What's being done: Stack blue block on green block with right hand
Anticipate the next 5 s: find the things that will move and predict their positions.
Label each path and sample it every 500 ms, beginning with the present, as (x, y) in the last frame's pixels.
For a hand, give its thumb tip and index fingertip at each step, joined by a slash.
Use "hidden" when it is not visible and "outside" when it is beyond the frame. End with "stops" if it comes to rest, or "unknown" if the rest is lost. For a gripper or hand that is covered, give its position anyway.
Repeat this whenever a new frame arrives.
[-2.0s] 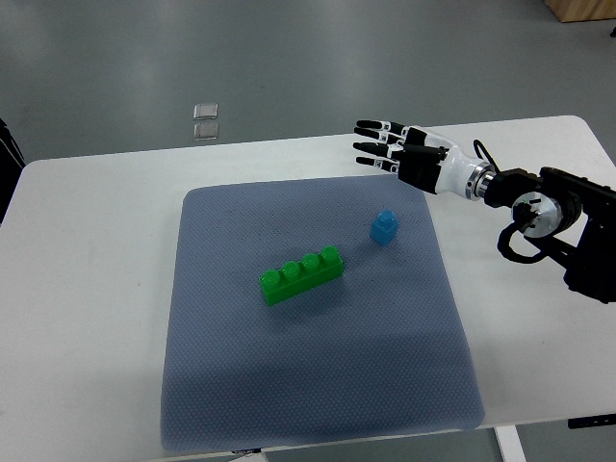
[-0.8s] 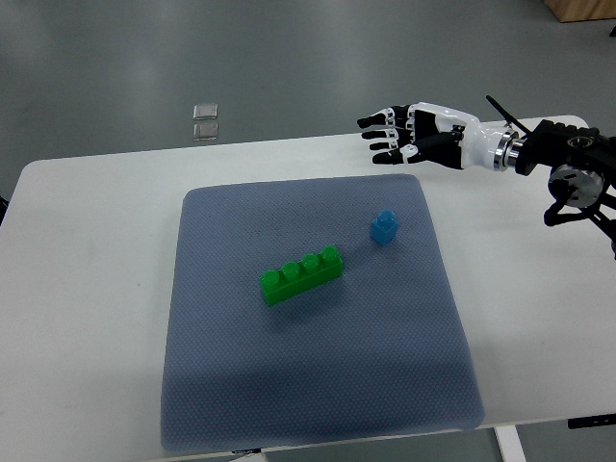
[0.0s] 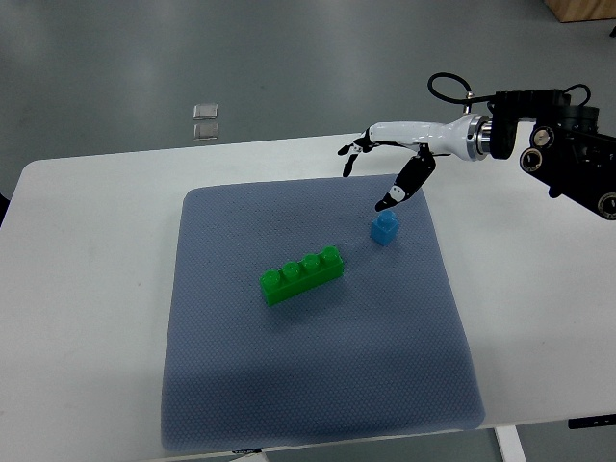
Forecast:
blue block: (384, 228) (384, 228) (384, 228) (384, 228) (384, 228) (384, 228) (384, 228) (382, 228) (379, 227) (368, 224) (342, 227)
white and black robot hand: (376, 208)/(345, 176) (396, 226)/(362, 201) (394, 238)/(363, 216) (395, 238)/(367, 218) (396, 235)/(369, 217) (392, 234)/(368, 219) (389, 233)/(367, 221) (383, 233)/(365, 222) (380, 232)/(362, 222) (370, 230)/(351, 220) (347, 234)/(326, 224)

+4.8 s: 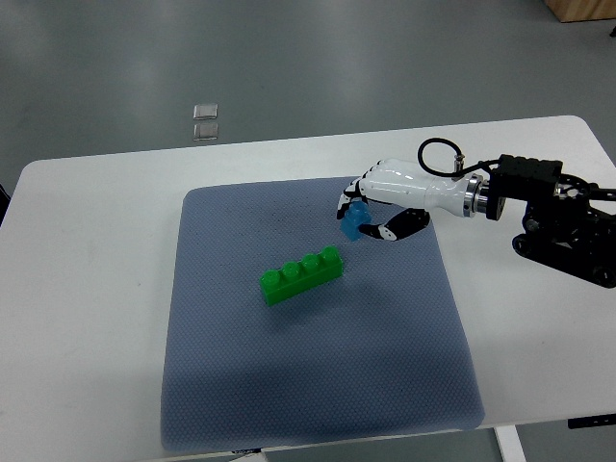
blue block: (355, 220) (323, 236) (321, 242) (318, 249) (316, 255) (317, 259) (319, 262) (320, 265) (320, 265) (319, 263) (314, 260)
white and black robot hand: (359, 228)/(339, 218) (329, 243)/(306, 234) (327, 250)/(304, 241) (324, 256)/(302, 247) (322, 262)/(299, 254) (322, 267)/(300, 260) (323, 272)/(301, 265) (324, 276)/(301, 269) (326, 276)/(301, 269) (330, 279)/(300, 267) (328, 287)/(292, 269)

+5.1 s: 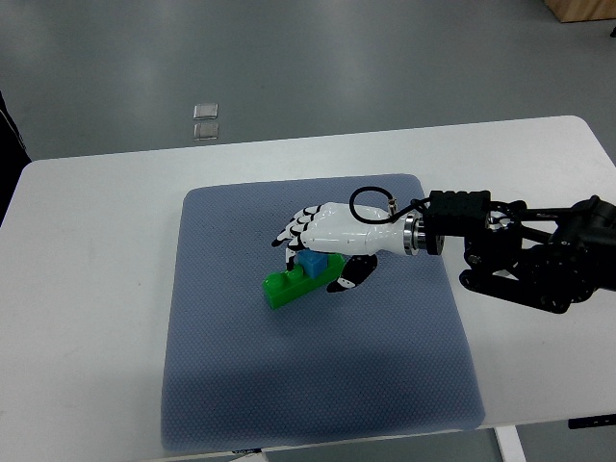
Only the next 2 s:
white and black robot hand: (327, 289)/(290, 269) (316, 270)/(277, 242) (317, 211)/(296, 171) (375, 161)/(349, 126) (394, 152)/(365, 120)

